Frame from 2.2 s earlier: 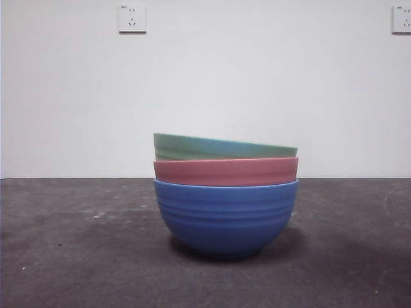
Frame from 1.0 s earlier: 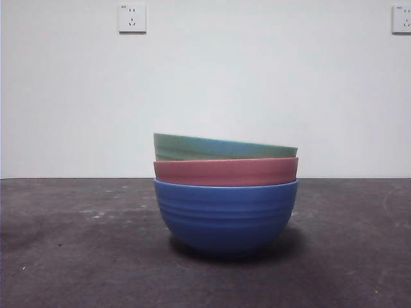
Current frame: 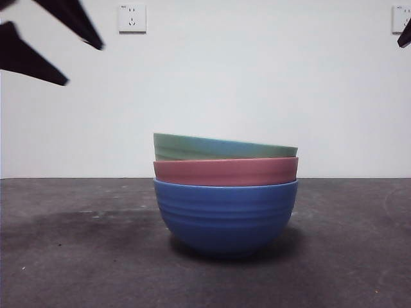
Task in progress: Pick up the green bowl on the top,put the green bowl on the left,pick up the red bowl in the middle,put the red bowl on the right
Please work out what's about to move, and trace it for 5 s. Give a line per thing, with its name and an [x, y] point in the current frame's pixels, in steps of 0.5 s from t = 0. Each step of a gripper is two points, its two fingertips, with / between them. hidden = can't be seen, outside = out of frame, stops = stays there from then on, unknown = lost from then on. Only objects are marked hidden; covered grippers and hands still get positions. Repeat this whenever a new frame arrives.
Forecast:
green bowl: [224, 175] [224, 175] [224, 174] [213, 166] [216, 162] [177, 113] [89, 123] [74, 198] [76, 213] stops
red bowl: [226, 196] [226, 196] [226, 195] [218, 188] [221, 187] [238, 198] stops
blue bowl: [226, 218] [226, 218] [226, 217] [222, 212] [225, 213] [238, 219] stops
left gripper: [66, 82]/[101, 47] [136, 123]/[175, 112] [149, 150]/[172, 145] [156, 147]/[161, 149] [161, 144]/[165, 147] [125, 94]/[131, 97] [38, 91]/[45, 95] [16, 170]/[24, 174] [7, 145]/[34, 148] [0, 84]/[37, 75] [0, 64]/[35, 47]
right gripper: [400, 46]/[410, 72] [400, 46]/[410, 72] [400, 46]/[410, 72] [400, 46]/[410, 72] [400, 46]/[410, 72] [400, 46]/[410, 72] [400, 46]/[410, 72] [400, 46]/[410, 72] [363, 48]/[389, 74] [306, 108]/[342, 120] [290, 164]/[311, 164]

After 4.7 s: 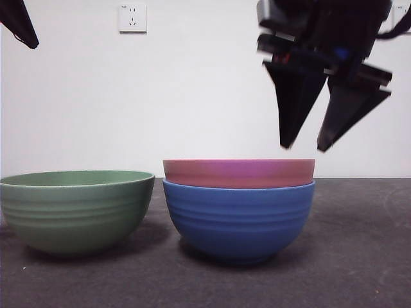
red bowl: [239, 198] [239, 198] [240, 191] [232, 116] [293, 96] [331, 161] [327, 198] stops
left gripper: [0, 64]/[35, 47] [0, 64]/[35, 47] [0, 64]/[35, 47] [0, 64]/[35, 47] [0, 64]/[36, 46] [0, 63]/[38, 45] [0, 62]/[40, 43] [0, 61]/[35, 27] outside outside outside
right gripper: [285, 147]/[322, 150] [294, 174]/[304, 174] [290, 164]/[296, 162] [285, 97]/[291, 95] [345, 77]/[351, 75] [379, 141]/[385, 140] [350, 152]/[384, 154] outside outside outside outside

